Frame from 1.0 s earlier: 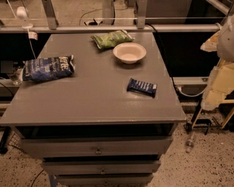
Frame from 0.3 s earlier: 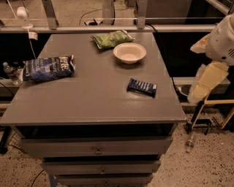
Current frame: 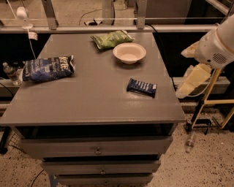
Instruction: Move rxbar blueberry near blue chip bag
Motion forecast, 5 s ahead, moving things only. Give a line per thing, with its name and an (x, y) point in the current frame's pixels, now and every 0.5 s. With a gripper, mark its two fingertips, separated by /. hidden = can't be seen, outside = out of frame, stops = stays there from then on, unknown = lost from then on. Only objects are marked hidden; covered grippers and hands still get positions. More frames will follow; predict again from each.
dark blue rxbar blueberry: (142, 88) (142, 88) (142, 88) (142, 87) (142, 87) (142, 86) (142, 84) (138, 75) (123, 72) (96, 69) (80, 66)
robot gripper with yellow fingers: (178, 96)/(182, 53) (163, 96)/(168, 58) (152, 98)/(158, 63) (145, 98)/(151, 67) (143, 95)/(147, 73) (141, 91)/(142, 78) (141, 89)/(142, 78) (137, 79)/(137, 68) (122, 77)/(122, 65) (96, 73)/(92, 61) (80, 70)/(74, 59)

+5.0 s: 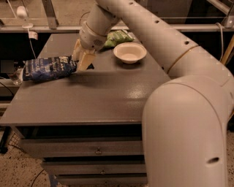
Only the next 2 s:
dark blue rxbar blueberry: (80, 66) (79, 67) (78, 68) (79, 71) (80, 75)
robot gripper with yellow fingers: (80, 70)/(74, 59) (79, 70)/(73, 59) (78, 72)/(73, 61) (85, 76)/(75, 53) (91, 80)/(76, 45)

